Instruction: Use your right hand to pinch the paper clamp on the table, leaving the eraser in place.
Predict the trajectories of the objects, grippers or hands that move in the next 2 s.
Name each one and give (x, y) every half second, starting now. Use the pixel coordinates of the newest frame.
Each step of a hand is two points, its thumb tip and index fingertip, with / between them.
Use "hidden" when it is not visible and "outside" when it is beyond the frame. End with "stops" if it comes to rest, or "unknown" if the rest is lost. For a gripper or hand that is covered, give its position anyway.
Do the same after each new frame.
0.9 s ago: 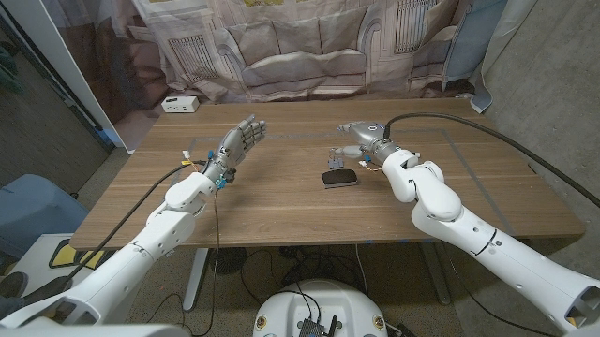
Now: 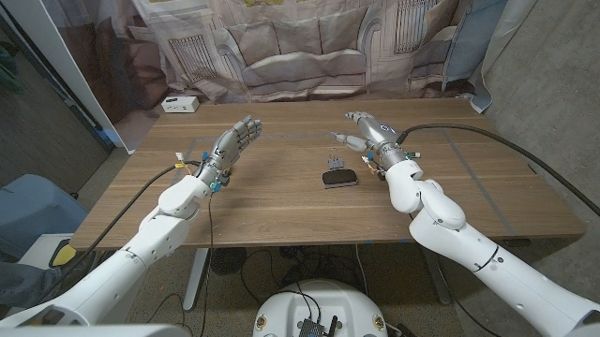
right robot hand: (333, 135)/(346, 115) (339, 124)/(352, 110) (348, 114)/(359, 106) (359, 108)/(367, 105) (365, 124)/(368, 111)

